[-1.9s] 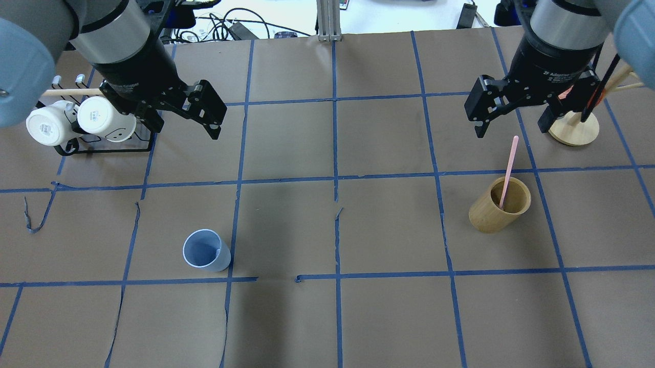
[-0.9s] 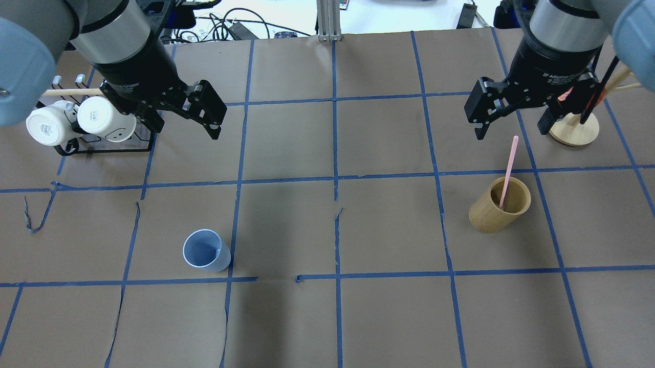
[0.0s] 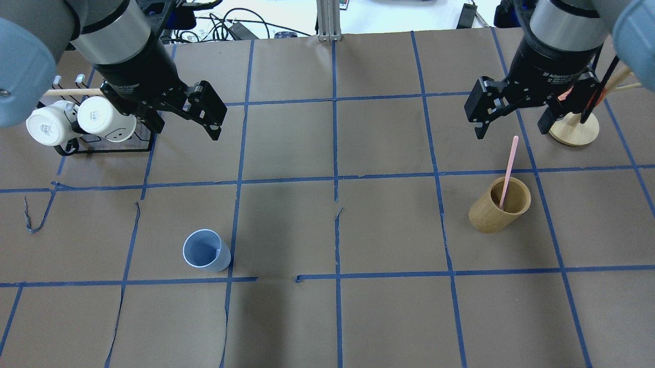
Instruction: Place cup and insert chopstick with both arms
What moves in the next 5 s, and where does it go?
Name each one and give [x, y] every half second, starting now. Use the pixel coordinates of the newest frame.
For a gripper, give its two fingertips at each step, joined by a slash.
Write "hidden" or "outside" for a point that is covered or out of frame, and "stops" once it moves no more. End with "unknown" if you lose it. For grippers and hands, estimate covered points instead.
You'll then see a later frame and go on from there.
robot's left gripper: [164, 129]/[216, 135] [163, 129]/[215, 135] [158, 133]/[210, 138] [158, 136]/[210, 141] [158, 137]/[210, 142] [158, 137]/[210, 142] [156, 140]/[208, 144] [153, 141]/[204, 146] [151, 145]/[202, 150] [144, 151]/[195, 156] [143, 152]/[193, 157]
robot's right gripper: [480, 134]/[539, 129] [480, 133]/[539, 129] [480, 133]/[539, 129] [480, 131]/[538, 127] [478, 115]/[536, 111] [476, 116]/[530, 112] [503, 117]/[553, 111] [498, 131]/[543, 123] [498, 144]/[532, 138] [506, 146]/[523, 144] [507, 148]/[520, 146]

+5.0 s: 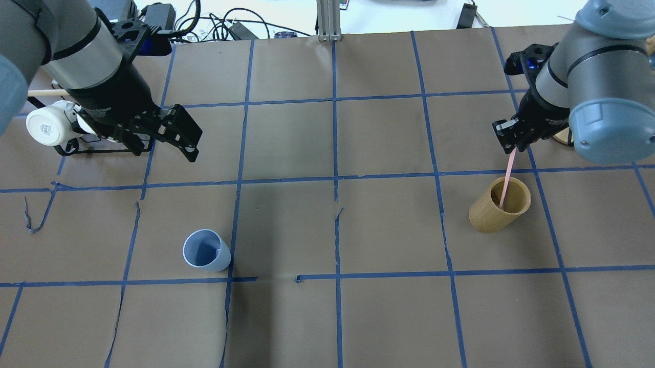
pink chopstick: [508, 176] [508, 176] [509, 180] [511, 176] [520, 153] [522, 130] [522, 115] [517, 112] stops
robot's left gripper: [143, 152]/[193, 157] [139, 154]/[189, 159] [128, 157]/[176, 164] [129, 156]/[176, 163] [137, 145]/[187, 148] [160, 141]/[215, 138] [165, 147]/[219, 145] [175, 216]/[226, 217] [188, 250]/[228, 254] [205, 248]/[240, 253] [223, 249]/[226, 250]
robot's right gripper: [507, 148]/[519, 146] [508, 147]/[518, 146] [511, 146]/[516, 145] [514, 139]/[519, 138] [526, 108]/[531, 107] [534, 80]/[539, 80] [533, 63]/[539, 62] [528, 61]/[533, 60] stops

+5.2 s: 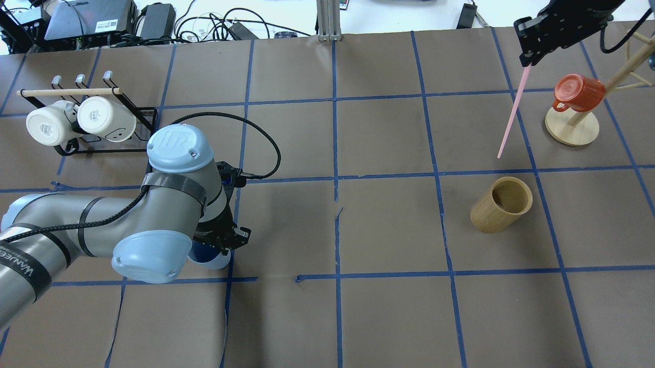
pink chopstick: [514, 111] [514, 111] [514, 111] [513, 110] [510, 107] [488, 98] [453, 109] [418, 120] [386, 138] [363, 176] [352, 201]
light blue cup: [207, 248] [267, 235] [327, 222] [343, 239] stops
robot's left gripper: [221, 236]/[222, 237] [260, 201]/[262, 201] [342, 215]/[344, 214] [354, 235]/[361, 235] [335, 215]/[375, 212] [310, 195]/[365, 193] [263, 184]/[321, 186] [173, 132]/[226, 137] [172, 108]/[226, 105] [184, 112]/[237, 110] [183, 116]/[236, 115]
robot's right gripper: [525, 60]/[530, 59] [525, 60]/[530, 59] [525, 59]/[530, 59] [525, 59]/[530, 58] [523, 58]/[528, 57] [504, 45]/[509, 44] [464, 46]/[469, 46] [427, 67]/[433, 67] [378, 99]/[384, 100] [359, 140]/[365, 141] [357, 163]/[362, 164]

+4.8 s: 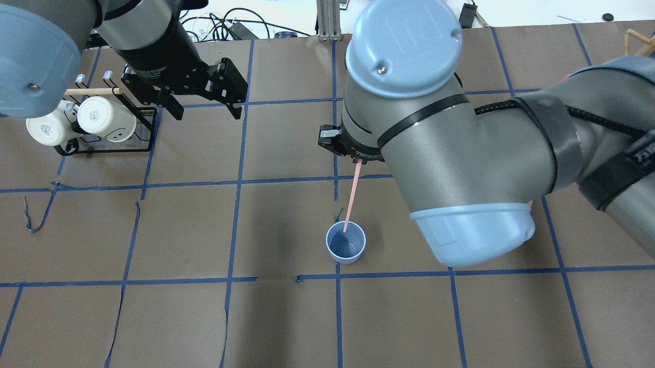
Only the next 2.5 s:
pink chopstick: [352, 195] [351, 206] [353, 217] stops
robot's right gripper: [358, 154]/[364, 155] [356, 167]/[362, 168] [357, 177]/[364, 178] [343, 167]/[381, 172] [380, 135]/[434, 141] [456, 129]/[512, 128]

